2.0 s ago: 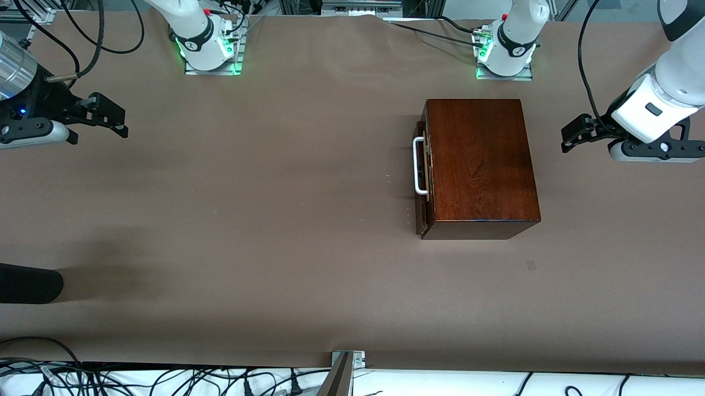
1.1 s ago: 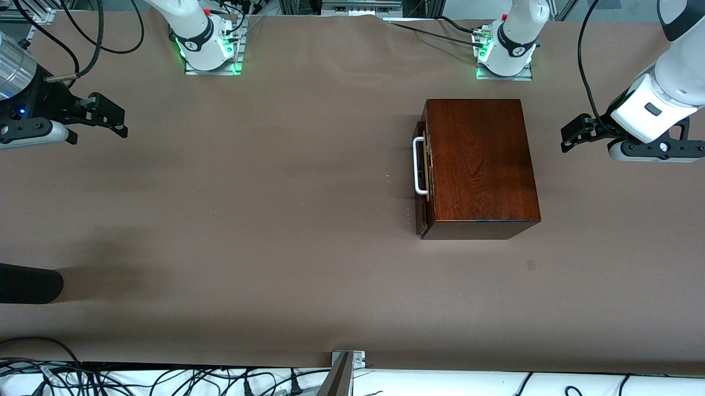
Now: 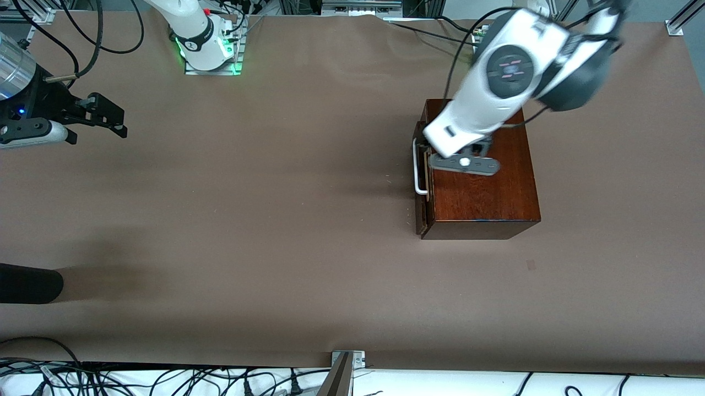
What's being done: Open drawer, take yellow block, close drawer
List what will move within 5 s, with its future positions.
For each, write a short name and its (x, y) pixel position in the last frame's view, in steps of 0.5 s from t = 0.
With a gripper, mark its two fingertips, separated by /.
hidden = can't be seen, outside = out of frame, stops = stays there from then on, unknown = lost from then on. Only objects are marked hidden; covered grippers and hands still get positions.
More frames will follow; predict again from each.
wooden drawer with white handle: (467, 168) (467, 168) (467, 168) (467, 168) (466, 168) (452, 168) (431, 168) (424, 168) stops
yellow block: hidden hidden hidden hidden hidden (426, 150) (406, 151) (398, 152) stops
robot's left gripper: (427, 144)/(464, 148) (391, 152)/(425, 153) (393, 158)/(424, 157) (388, 161)/(418, 158) (387, 166)/(416, 163) (370, 168)/(400, 167) (348, 167)/(378, 166) (336, 169)/(367, 167) (356, 162)/(390, 158) (439, 159)/(481, 156) (531, 154)/(576, 160)
robot's right gripper: (78, 140)/(123, 134) (78, 140)/(123, 134) (78, 140)/(123, 134) (78, 140)/(123, 134) (78, 140)/(123, 134) (78, 140)/(123, 134) (78, 140)/(123, 134) (78, 140)/(123, 134) (79, 142)/(125, 136) (96, 148)/(140, 141) (178, 139)/(218, 123)

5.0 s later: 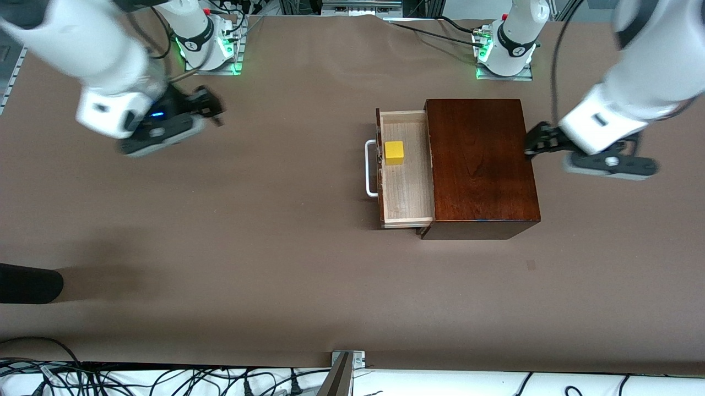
yellow block: (394, 152) (394, 152) (394, 152) (394, 152) (394, 152) (394, 152) (394, 154) (395, 151) (348, 164) hidden hidden
robot's left gripper: (529, 155)/(575, 160) (579, 151)/(624, 154) (578, 148)/(622, 151) (577, 146)/(622, 150) (572, 146)/(617, 150) (571, 146)/(615, 150) (571, 146)/(615, 150) (571, 146)/(615, 150) (571, 146)/(615, 150) (562, 140)/(606, 147) (483, 103)/(514, 128)
robot's right gripper: (176, 140)/(216, 124) (299, 118)/(327, 91) (379, 135)/(390, 106) (394, 156)/(395, 129) (397, 161)/(395, 135) (397, 166)/(395, 140) (397, 165)/(395, 150) (400, 163)/(399, 147) (359, 163)/(366, 144) (235, 199)/(256, 183) (185, 213)/(204, 204)

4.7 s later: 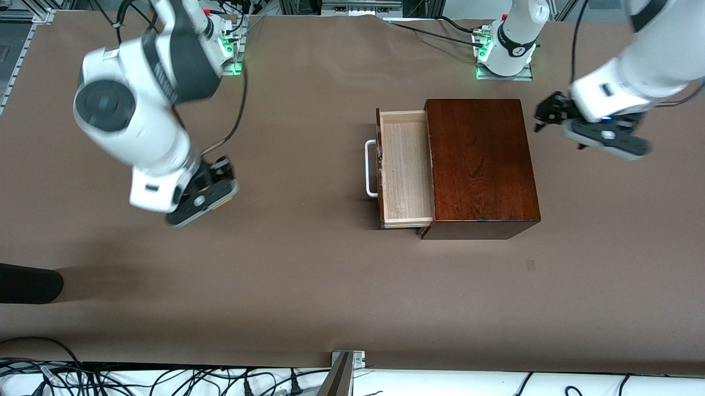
wooden drawer with white handle: (421, 168) (421, 168) (421, 168) (421, 168) (421, 168) (441, 168) (456, 168) (467, 168) stops
robot's left gripper: (543, 128)/(585, 143) (435, 86)/(459, 115) (374, 108)/(383, 142) (351, 136)/(350, 166) (366, 145)/(366, 175) (387, 143)/(387, 173) (407, 148)/(411, 178) (411, 148)/(415, 179) (432, 145)/(441, 180) (513, 154)/(537, 190) (557, 145)/(598, 172)
robot's right gripper: (205, 202)/(226, 190) (190, 215)/(208, 208) (202, 207)/(219, 203) (203, 207)/(219, 204) (179, 210)/(210, 203) (128, 172)/(168, 163) (108, 155)/(152, 146) (105, 154)/(149, 145) stops

